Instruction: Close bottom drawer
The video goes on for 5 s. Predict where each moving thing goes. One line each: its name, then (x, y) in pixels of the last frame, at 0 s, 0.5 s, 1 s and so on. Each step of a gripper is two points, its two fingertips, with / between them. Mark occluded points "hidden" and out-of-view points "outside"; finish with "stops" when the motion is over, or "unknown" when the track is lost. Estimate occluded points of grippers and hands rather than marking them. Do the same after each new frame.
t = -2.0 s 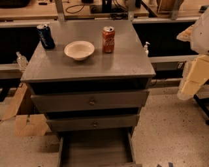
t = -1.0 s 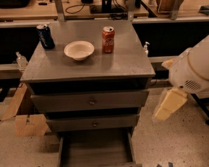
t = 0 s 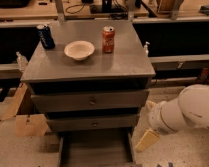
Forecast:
white gripper with yellow fingers: (147, 102)/(137, 151) (144, 104)/(134, 151) (138, 111)/(126, 155) (127, 127)/(119, 153) (121, 139)/(118, 151) (120, 146)/(118, 150) (118, 146)/(117, 150) (123, 160)/(121, 163) (123, 166)/(122, 166) (121, 166)/(120, 166) (117, 166)/(116, 166)

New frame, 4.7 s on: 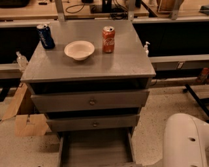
grey wooden drawer: (96, 151) (96, 151) (95, 150) (96, 149) (96, 148) (95, 146) (95, 144) (95, 142) (95, 141) (95, 140) (94, 139)
white gripper with yellow fingers: (120, 166)/(119, 166) (116, 166)/(115, 166) (114, 166)/(114, 166) (113, 166)/(113, 166) (112, 166)/(111, 166) (110, 164)/(110, 166) (108, 160)/(108, 163) (106, 155)/(105, 158) (105, 154)/(104, 156) (103, 151)/(103, 153) (102, 148)/(102, 150)

